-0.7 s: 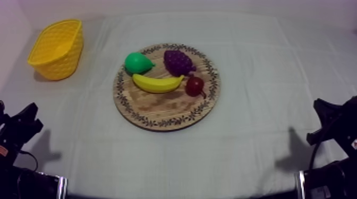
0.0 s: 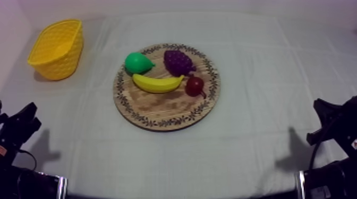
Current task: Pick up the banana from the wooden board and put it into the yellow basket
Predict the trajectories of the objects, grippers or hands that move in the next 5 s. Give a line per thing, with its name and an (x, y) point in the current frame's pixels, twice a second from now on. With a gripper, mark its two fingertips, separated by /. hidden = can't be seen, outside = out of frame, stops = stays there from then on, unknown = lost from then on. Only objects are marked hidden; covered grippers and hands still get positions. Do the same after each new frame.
robot's left gripper: (35, 106)/(35, 106) (40, 106)/(40, 106) (39, 79)/(39, 79) (59, 62)/(59, 62) (105, 47)/(105, 47) (144, 53)/(144, 53) (148, 51)/(148, 51) (140, 51)/(143, 59) (131, 50)/(140, 73) (147, 69)/(156, 90) (154, 84)/(161, 101)

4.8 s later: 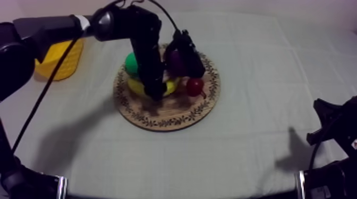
yellow toy banana: (153, 88) (154, 80) (155, 72) (139, 50) (96, 33) (73, 37) (56, 47) (54, 49) stops
robot's left gripper: (152, 80)/(160, 99) (153, 89)/(158, 100) (157, 77)/(162, 89) (147, 47)/(153, 60) (101, 35)/(108, 43) (53, 28)/(61, 32) (49, 40)/(60, 44) (44, 39)/(57, 41) (41, 40)/(44, 40) (39, 79)/(39, 79) (37, 112)/(37, 112)

